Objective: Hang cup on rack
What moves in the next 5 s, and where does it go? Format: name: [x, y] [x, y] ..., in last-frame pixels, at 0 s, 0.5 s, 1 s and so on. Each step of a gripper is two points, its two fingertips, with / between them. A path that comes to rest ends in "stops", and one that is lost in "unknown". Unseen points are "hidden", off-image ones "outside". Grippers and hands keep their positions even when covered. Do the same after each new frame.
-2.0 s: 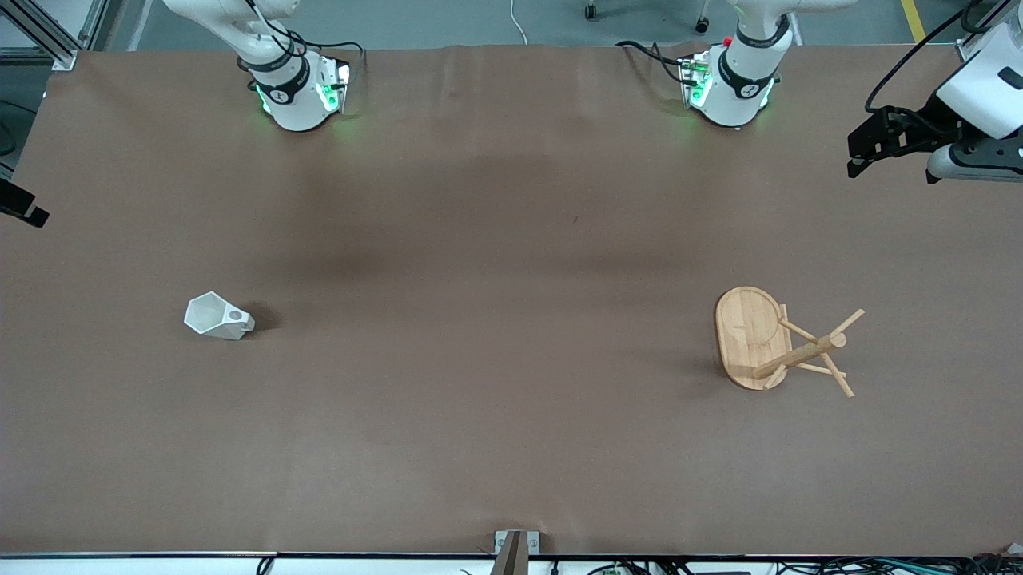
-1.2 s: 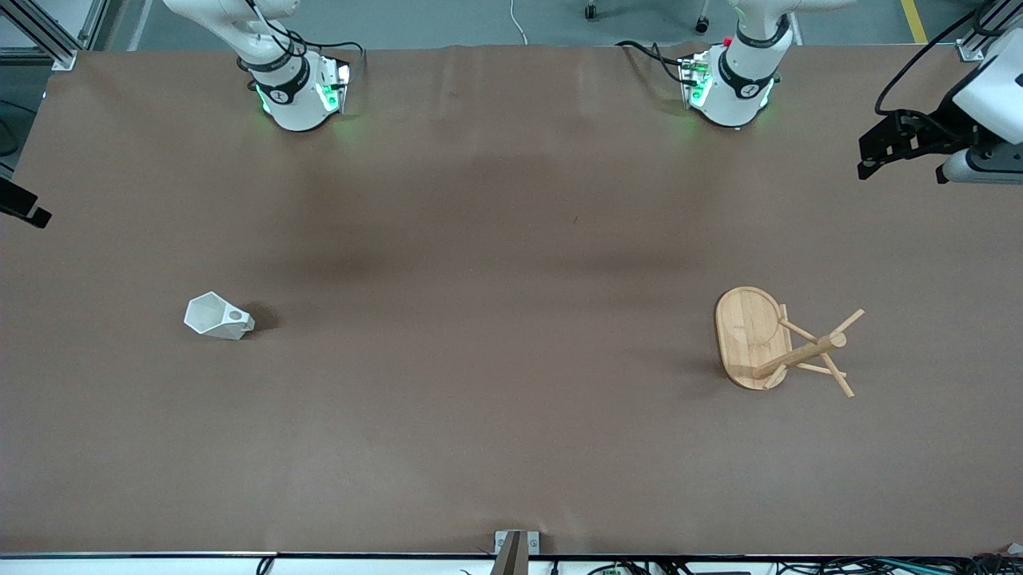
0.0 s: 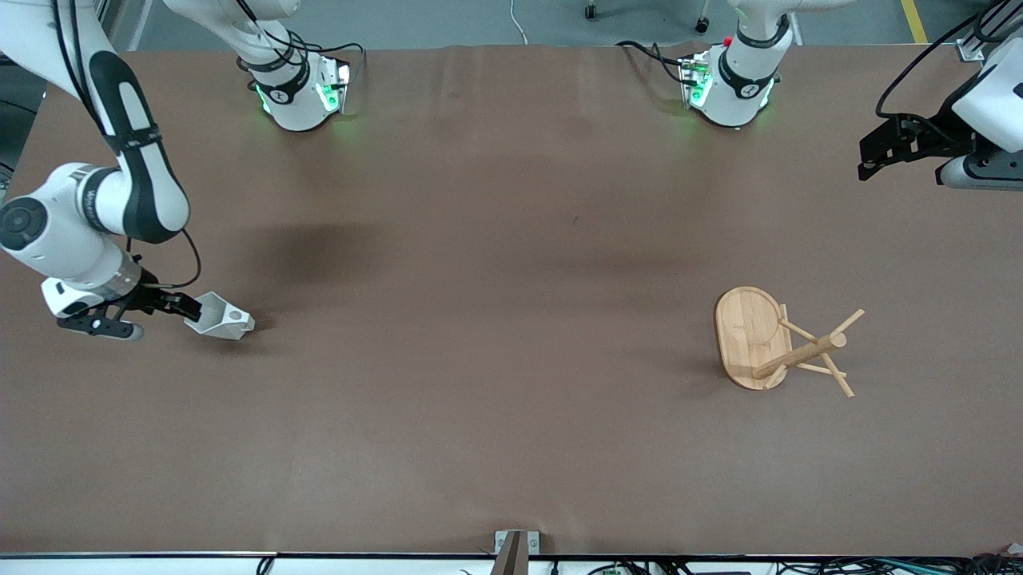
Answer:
white faceted cup: [217, 316] [217, 316] [219, 315] [211, 307] [317, 293] [433, 246] [488, 210] [509, 191] [514, 186] [515, 188] [523, 196]
robot's left gripper: [863, 175]/[934, 179] [862, 175]/[933, 179] [863, 175]/[934, 179] [862, 175]/[933, 179] [792, 170]/[859, 187] [636, 99]/[690, 141] [535, 111]/[579, 158] [509, 138]/[545, 187] [511, 159]/[541, 208] stops
robot's right gripper: [151, 310]/[194, 317] [179, 313]/[199, 316] [198, 313]/[200, 314] [185, 310]/[187, 310] [297, 304]/[298, 303] [423, 260]/[424, 259] [479, 221]/[480, 219] [500, 200]/[501, 198] [509, 194]/[510, 193] stops

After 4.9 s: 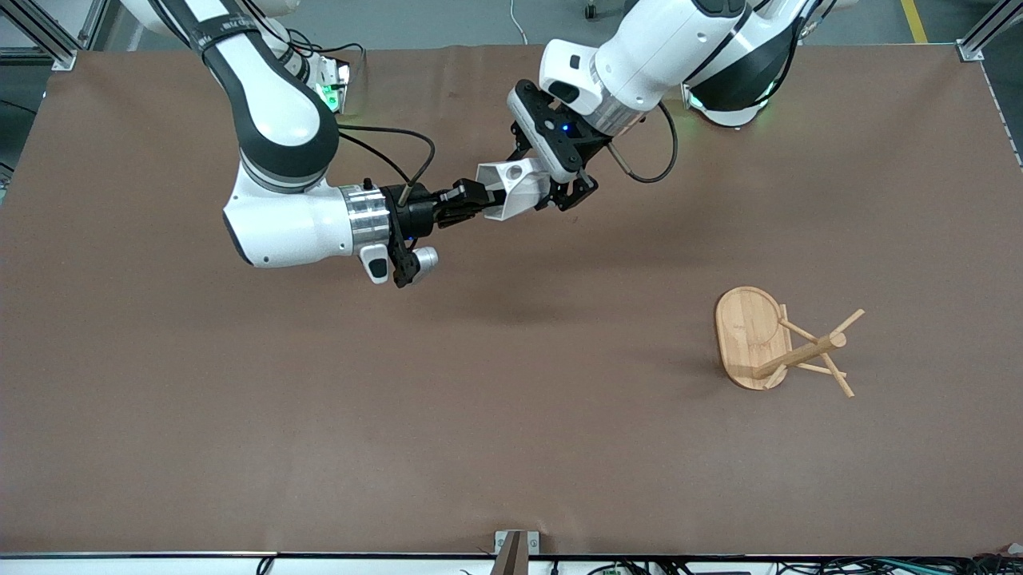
white faceted cup: [515, 188] [545, 215] [592, 248] [654, 285] [674, 306] [685, 321] [703, 322] [733, 318] [755, 318] [759, 322] [769, 328]
robot's left gripper: [513, 164]/[538, 205] [533, 181]/[559, 221] [586, 220]/[619, 254] [633, 256]/[673, 272] [650, 281]/[690, 289] [662, 297]/[702, 305] [691, 299]/[731, 310] [714, 287]/[754, 298] [742, 293]/[782, 306] [745, 295]/[785, 308] [753, 302]/[793, 314]
robot's right gripper: [508, 195]/[510, 194] [497, 201]/[511, 190] [376, 260]/[406, 250] [208, 297]/[250, 297] [52, 279]/[108, 284] outside/[45, 197] stops

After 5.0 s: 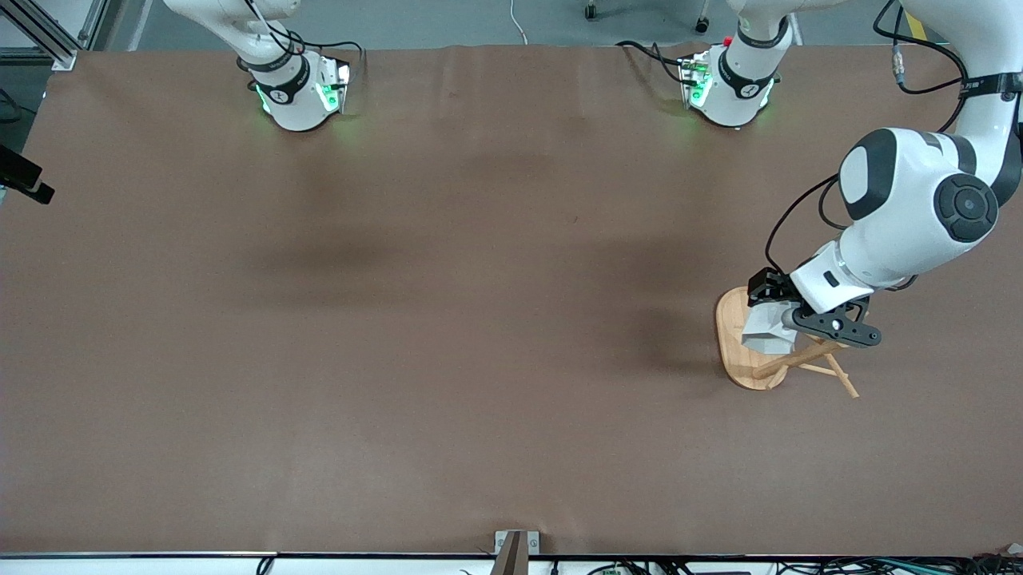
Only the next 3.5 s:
white faceted cup: [769, 327] [771, 333] [771, 335] [775, 345] [780, 350] stops
robot's left gripper: [753, 302]/[792, 313] [753, 307]/[792, 317] [749, 310]/[787, 320] [751, 312]/[792, 322] [754, 312]/[803, 323] [790, 250]/[850, 259] [845, 178]/[914, 186] [849, 167]/[919, 174]

